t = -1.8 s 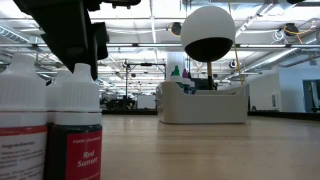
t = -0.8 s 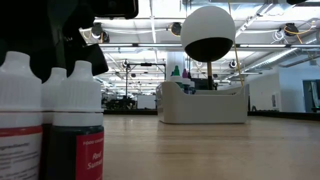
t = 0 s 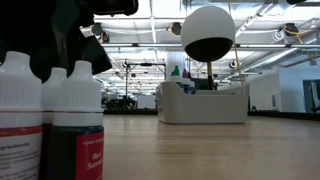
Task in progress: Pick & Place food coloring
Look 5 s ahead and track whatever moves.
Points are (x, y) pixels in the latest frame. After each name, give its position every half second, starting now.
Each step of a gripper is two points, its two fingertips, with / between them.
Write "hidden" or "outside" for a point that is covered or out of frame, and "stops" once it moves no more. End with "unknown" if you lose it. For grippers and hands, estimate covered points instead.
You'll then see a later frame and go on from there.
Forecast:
robot's left gripper: (75, 123)/(63, 120) (133, 61)/(129, 57) (210, 17)/(210, 15) (216, 88)/(217, 88) (216, 101)/(216, 102) (219, 99)/(220, 101) (216, 15)/(217, 12) outside outside (27, 28)/outside outside

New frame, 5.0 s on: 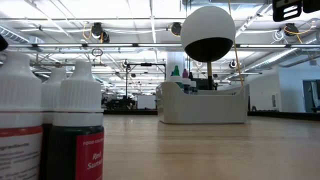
robot's left gripper: outside (31, 111)/outside (20, 126)/outside (20, 129)/outside outside outside (102, 7)/(100, 1) (202, 47)/(203, 46) (226, 80)/(227, 81) (225, 89)/(227, 90) (227, 95)/(229, 96)

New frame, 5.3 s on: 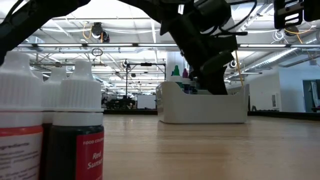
robot's left gripper: (226, 99)/(228, 99) (225, 102)/(227, 103) (225, 102)/(228, 103) (227, 81)/(230, 80) outside outside (65, 29)/(65, 29) (74, 43)/(74, 43) (73, 51)/(72, 51) (74, 52)/(72, 52) (70, 50)/(69, 50)
robot's right gripper: outside outside outside outside outside outside outside (291, 5)/(290, 5) outside outside outside

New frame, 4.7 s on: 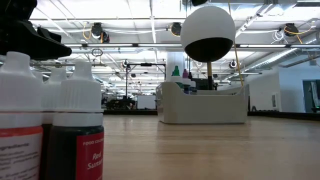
Red Sunset food coloring bottle: (77, 128) (77, 128) (77, 128) (77, 128) (77, 128) (78, 127) (78, 126) (76, 125) (89, 81) (116, 28) (153, 2)
robot's right gripper: outside outside/(103, 19) (81, 16)/(109, 49) (61, 54)/(91, 77) (69, 78)/(97, 97) (73, 88)/(96, 101) (77, 90)/(88, 97) (79, 90)/(86, 95) (83, 66)/(88, 72) (124, 0)/(125, 8) outside

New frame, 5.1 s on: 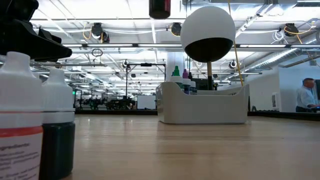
Red Sunset food coloring bottle: (160, 1) (201, 42) (218, 60) (212, 56) (212, 78) hidden hidden hidden hidden hidden hidden
robot's left gripper: (71, 52)/(67, 51) (70, 57)/(66, 56) (71, 57)/(67, 56) (79, 50)/(76, 51) (86, 53)/(84, 54) (90, 55)/(88, 57) stops
robot's right gripper: outside (203, 26)/(202, 29) (219, 51)/(218, 52) (213, 48)/(213, 48) (210, 73)/(211, 73) (205, 90)/(205, 89) (203, 96)/(204, 96) (206, 86)/(206, 85) (206, 82)/(206, 82) (206, 100)/(207, 100) (203, 101)/(204, 101)

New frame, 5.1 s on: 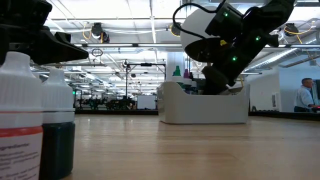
robot's left gripper: (89, 55)/(87, 55) (89, 55)/(86, 55) (90, 48)/(88, 49) (90, 48)/(88, 49) (90, 48)/(88, 49) (90, 48)/(88, 49) (90, 48)/(88, 49) (90, 49)/(88, 49) (90, 49)/(88, 49) (91, 51)/(89, 51) (96, 54)/(95, 54)
robot's right gripper: (200, 100)/(201, 100) (201, 98)/(202, 97) (203, 100)/(205, 100) (204, 101)/(205, 100) (204, 101)/(205, 101) (204, 102)/(206, 101) (204, 102)/(206, 101) (202, 55)/(202, 57) (233, 38)/(233, 38) (251, 43)/(251, 43) (245, 45)/(245, 45)

